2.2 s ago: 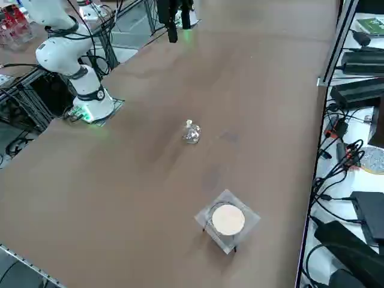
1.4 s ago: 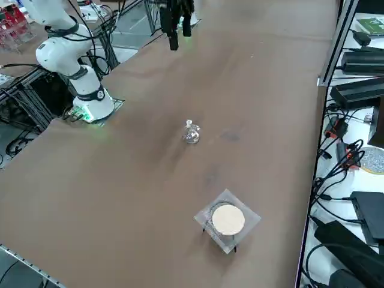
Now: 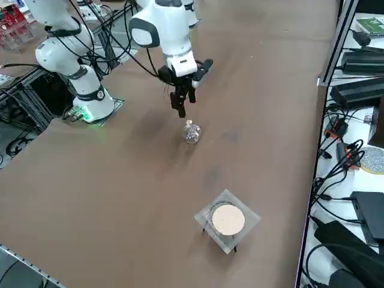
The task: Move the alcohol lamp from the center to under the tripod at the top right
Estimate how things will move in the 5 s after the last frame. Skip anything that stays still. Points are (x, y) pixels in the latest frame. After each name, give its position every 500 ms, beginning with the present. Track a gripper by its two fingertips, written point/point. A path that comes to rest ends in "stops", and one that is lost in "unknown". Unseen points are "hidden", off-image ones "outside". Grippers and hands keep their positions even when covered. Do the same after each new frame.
small glass alcohol lamp: (191, 133) (191, 133) (191, 133) (191, 133) (191, 133) (192, 133) (192, 134) (194, 142) (196, 150) (199, 165) (203, 188)
gripper: (183, 117)/(193, 103) (183, 130)/(193, 116) (183, 133)/(193, 119) (184, 134)/(193, 121) (185, 134)/(192, 124) (186, 132)/(192, 125) (188, 131)/(191, 126) (192, 129)/(196, 124) (191, 141)/(196, 136) (190, 163)/(196, 158) (199, 185)/(205, 179)

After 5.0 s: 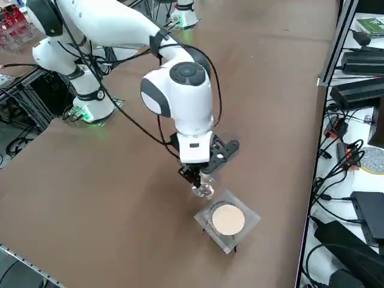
small glass alcohol lamp: (203, 188) (207, 196) (209, 199) (210, 199) (210, 199) (210, 199) (210, 199) (210, 199) (210, 199) (211, 199) (213, 202)
gripper: (199, 185)/(205, 179) (207, 194)/(213, 189) (205, 199)/(212, 194) (201, 202)/(218, 187) (198, 176)/(217, 158) (195, 160)/(210, 147) (192, 166)/(202, 159) (193, 177)/(202, 171) (194, 184)/(203, 178) (196, 189)/(204, 184) (203, 195)/(210, 191)

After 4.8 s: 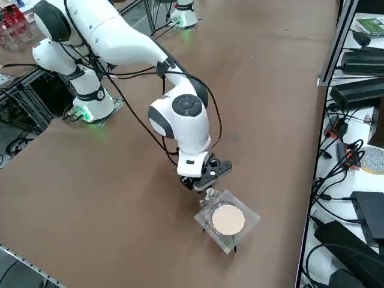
small glass alcohol lamp: (211, 200) (215, 205) (217, 207) hidden hidden hidden hidden hidden hidden hidden hidden
gripper: (200, 191)/(207, 187) (205, 199)/(211, 195) (211, 208)/(217, 205) (217, 214)/(222, 211) (219, 216)/(225, 213) (220, 217)/(226, 214) (221, 217)/(227, 214) (221, 217)/(227, 214) (216, 207)/(224, 202) (207, 173)/(222, 164) (208, 117)/(227, 103)

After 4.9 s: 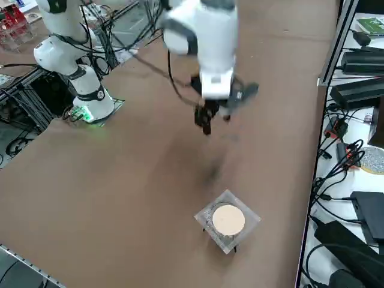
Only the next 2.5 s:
gripper: (207, 133)/(226, 119) (217, 73)/(232, 59) (215, 43)/(227, 30) (193, 34)/(202, 22) (170, 36)/(182, 23) (167, 33)/(179, 20)

